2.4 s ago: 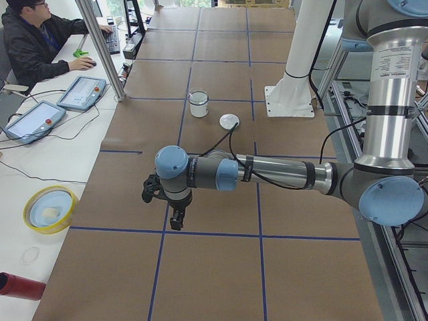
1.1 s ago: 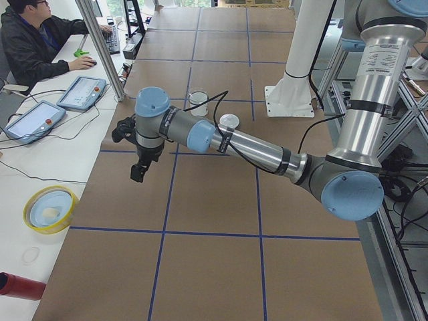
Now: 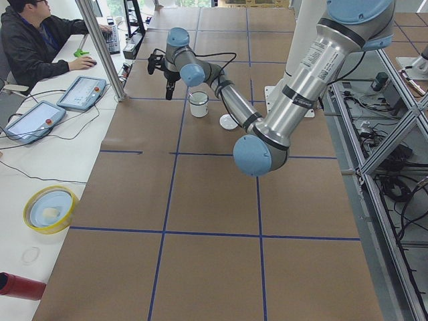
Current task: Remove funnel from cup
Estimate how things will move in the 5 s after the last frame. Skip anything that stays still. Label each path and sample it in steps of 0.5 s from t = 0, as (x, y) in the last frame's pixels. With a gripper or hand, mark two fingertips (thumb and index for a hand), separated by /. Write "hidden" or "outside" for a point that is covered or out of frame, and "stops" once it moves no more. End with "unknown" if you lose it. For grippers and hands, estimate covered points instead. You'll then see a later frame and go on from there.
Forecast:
clear glass funnel: (198, 98) (198, 98) (198, 98) (198, 98) (200, 97) (198, 91) (193, 80) (183, 84) (172, 98) (161, 111) (159, 115)
robot's left gripper: (168, 100)/(171, 85) (186, 83)/(184, 71) (196, 90)/(193, 80) (200, 93)/(197, 86) (198, 91)/(197, 90) (195, 86)/(195, 86) (194, 74)/(194, 73) (174, 69)/(174, 68) (155, 84)/(155, 84) (155, 102)/(155, 101) (152, 108)/(152, 107)

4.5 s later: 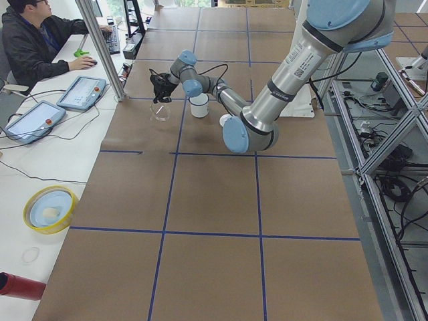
clear glass funnel: (160, 112) (159, 116) (158, 119) (157, 122) stops
robot's left gripper: (155, 102)/(155, 102) (152, 108)/(152, 107) (153, 111)/(152, 111) (154, 112)/(153, 111) (157, 108)/(152, 97) (174, 93)/(171, 79) (201, 99)/(200, 86) (226, 111)/(225, 99) (229, 118)/(228, 108) (228, 121)/(227, 111) (228, 122)/(227, 113)

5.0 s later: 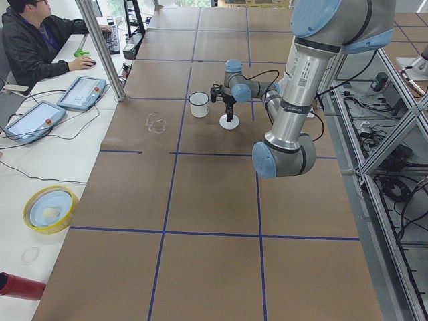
white round lid: (229, 122) (229, 121) (227, 116) (219, 104) (202, 89) (195, 89) (191, 93) (195, 94) (198, 95) (200, 95) (202, 94)
robot's left gripper: (228, 122)/(227, 113) (228, 120)/(227, 115) (227, 116)/(227, 112) (218, 95)/(216, 91) (200, 83)/(199, 79) (191, 89)/(190, 85) (191, 91)/(190, 87) (194, 91)/(193, 87) (197, 94)/(197, 90) stops

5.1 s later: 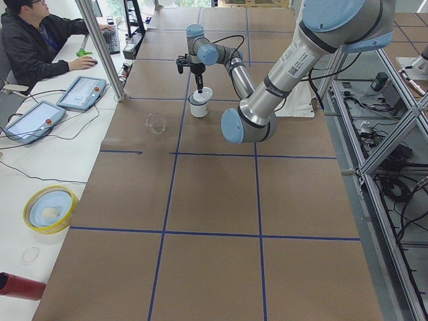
human hand on the right: (108, 30)/(114, 29) (108, 30)/(115, 29) (108, 30)/(115, 30) (108, 31)/(115, 30) (108, 31)/(115, 30) (107, 32)/(113, 32) (106, 34)/(112, 33) (106, 34)/(112, 33) (107, 33)/(113, 32) (106, 31)/(112, 30) (95, 30)/(100, 29)
robot's left gripper: (200, 93)/(199, 89) (198, 93)/(198, 89) (196, 92)/(195, 88) (195, 94)/(194, 90) (195, 95)/(194, 91) (197, 96)/(194, 86) (188, 98)/(189, 86) (144, 151)/(156, 136) (163, 227)/(172, 203) (184, 248)/(190, 223) (187, 250)/(193, 225)

